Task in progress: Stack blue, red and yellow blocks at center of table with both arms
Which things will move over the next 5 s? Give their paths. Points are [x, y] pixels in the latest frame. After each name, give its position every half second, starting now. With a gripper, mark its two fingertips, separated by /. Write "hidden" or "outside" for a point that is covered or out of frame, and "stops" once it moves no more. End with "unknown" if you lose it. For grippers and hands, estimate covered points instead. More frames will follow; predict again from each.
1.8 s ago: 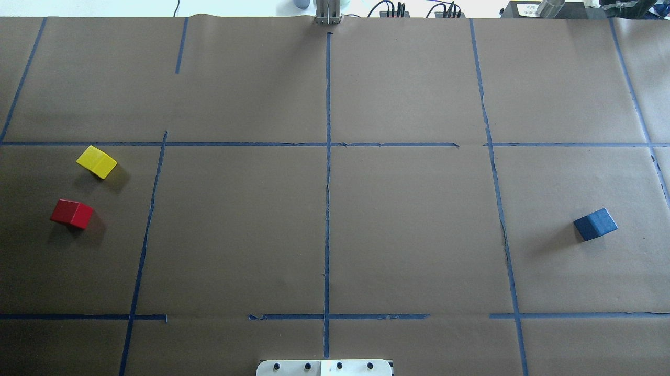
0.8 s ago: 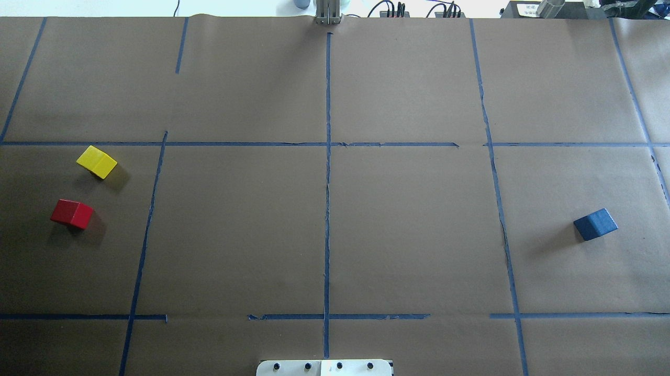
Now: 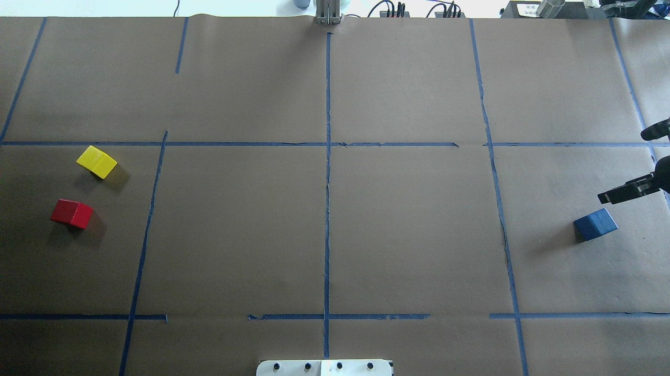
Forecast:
blue block: [596, 225] [596, 225] [596, 225] [598, 223] [589, 213] [535, 190] [427, 181] [346, 184] [326, 191] [326, 201] [326, 201]
robot's right gripper: [599, 200]/[629, 188] [586, 211]/[617, 198] [586, 224]/[616, 210] [586, 230]/[613, 217] [583, 223]/[601, 215] [533, 192]/[553, 186] [419, 181]/[442, 178] [324, 182]/[347, 182] [311, 193]/[334, 193] [313, 202]/[337, 202] [300, 197]/[339, 197]

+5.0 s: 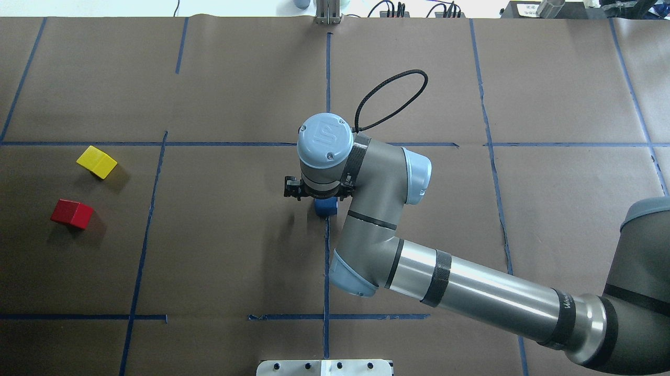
red block: [72, 214] [72, 214] [72, 214] [72, 214] [72, 214] [72, 214] [72, 214] [72, 214] [72, 214] [124, 213] [176, 211]
robot's left gripper: outside outside outside outside outside/[18, 156] [41, 171]/[76, 179] [45, 192]/[81, 200] [49, 203]/[83, 211] [60, 209]/[84, 215] [71, 199]/[92, 205] [123, 193]/[146, 194]
robot's right gripper: [300, 197]/[339, 197] [313, 171]/[355, 170] [392, 126]/[434, 120] [552, 110]/[589, 93] outside outside outside outside outside outside outside

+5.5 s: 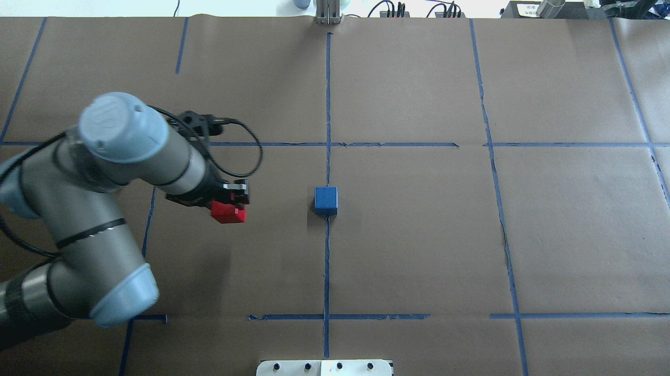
red block: [228, 210] [271, 208] [314, 205] [331, 200] [328, 192] stops
robot's left gripper: [247, 211]/[273, 209] [302, 211]/[327, 209] [317, 204]/[342, 201] [322, 199]/[347, 197] [316, 189]/[340, 187] [314, 191]/[338, 188] [314, 193]/[338, 191] [314, 194]/[338, 191] [313, 194]/[339, 191] [306, 190]/[347, 186] [275, 177]/[318, 175]

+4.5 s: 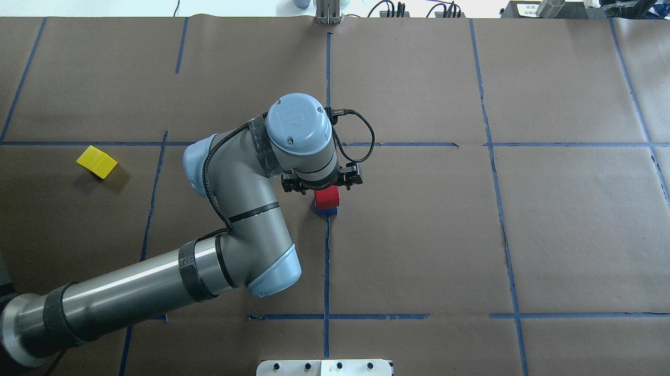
yellow block: [96, 162] [96, 162] [96, 162] [96, 162] [96, 162] [96, 162] [96, 162] [97, 163] [109, 158] [137, 139] [215, 134]
robot's left gripper: [306, 190]/[347, 186] [275, 177]/[318, 175] [186, 147]/[225, 158] [93, 131]/[126, 148] [66, 133]/[98, 148] [68, 139]/[101, 151] [79, 153]/[111, 165] [83, 160]/[115, 172] [99, 161]/[120, 170] [131, 141]/[151, 146] [203, 139]/[226, 136]

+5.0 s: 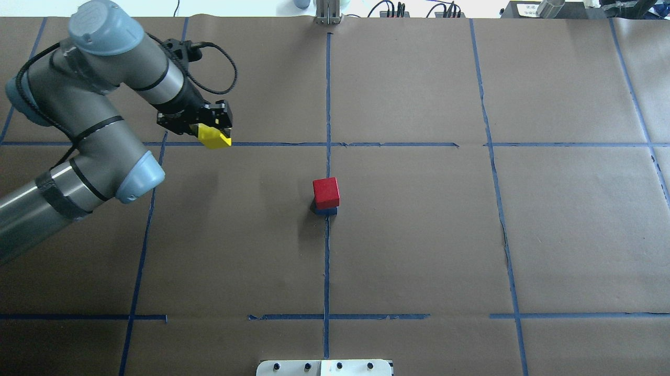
yellow block: [215, 134] [274, 156] [315, 179] [332, 175] [327, 179] [325, 182] stops
robot's left gripper: [203, 139]/[226, 136] [262, 159]/[287, 154] [302, 182]/[328, 177] [319, 181]/[344, 175] [314, 183]/[339, 178] [311, 186]/[336, 181] [314, 189]/[339, 185] [315, 192]/[340, 187] [314, 191]/[343, 186] [307, 187]/[351, 180] [256, 173]/[302, 174]

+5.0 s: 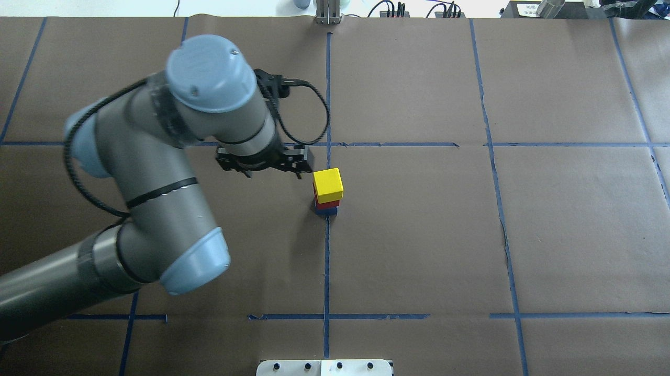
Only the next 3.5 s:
robot's left gripper: [256, 173]/[302, 174] [125, 140]/[168, 154] outside/[8, 149] outside outside outside outside outside

